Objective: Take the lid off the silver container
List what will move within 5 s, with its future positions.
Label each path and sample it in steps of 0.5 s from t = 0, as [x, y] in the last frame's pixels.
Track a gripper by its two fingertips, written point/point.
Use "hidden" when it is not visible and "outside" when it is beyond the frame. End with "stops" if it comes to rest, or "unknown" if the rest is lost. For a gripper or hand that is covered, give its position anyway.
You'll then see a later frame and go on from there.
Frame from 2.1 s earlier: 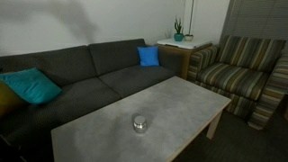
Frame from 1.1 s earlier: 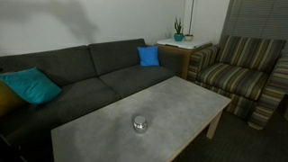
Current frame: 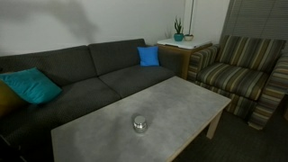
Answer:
gripper: outside outside outside outside outside [158, 12]/[134, 10] [161, 9]/[136, 7] [160, 10]/[136, 9] [160, 27]/[141, 29] [157, 49]/[141, 50] [157, 47]/[141, 48]

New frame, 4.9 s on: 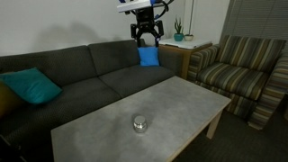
gripper: [158, 47]/[141, 47] [154, 61]/[139, 60] [151, 93]/[136, 89] [152, 98]/[137, 95] [152, 98]/[137, 95] [150, 102]/[135, 98] [150, 110]/[135, 106] [149, 118]/[134, 114] [139, 120]/[126, 112] [136, 121]/[125, 111] [135, 122]/[125, 113]

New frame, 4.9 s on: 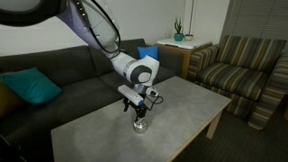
gripper: [136, 121]/[126, 112] [128, 126]/[121, 117] [138, 133]/[131, 123] [141, 133]/[134, 123] [146, 130]/[137, 121] [146, 128]/[136, 120] [148, 125]/[137, 117] [150, 123]/[139, 115] [150, 123]/[138, 115] [148, 123]/[140, 117] [147, 123]/[140, 117]

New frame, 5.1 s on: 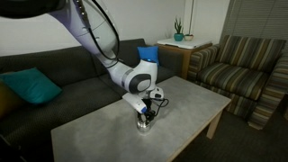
silver lid: [144, 119] [143, 119] [143, 119] [139, 118] [136, 118] [136, 122] [139, 123] [131, 126] [120, 129] [120, 131] [121, 132]
silver container: [144, 126] [144, 126] [143, 126] [140, 125] [137, 125] [137, 129] [139, 132] stops
gripper: [147, 123]/[140, 117] [147, 123]/[140, 117] [146, 123]/[140, 117] [143, 122]/[137, 116] [139, 122]/[134, 116] [139, 126]/[133, 120] [143, 127]/[135, 123] [139, 124]/[130, 120] [122, 129]/[114, 125] [124, 134]/[116, 129] [127, 134]/[120, 128]

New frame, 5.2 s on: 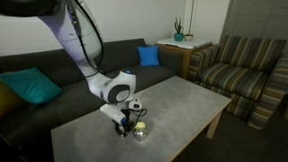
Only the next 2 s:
gripper: [125, 135]/[118, 129] [124, 136]/[115, 130] stops

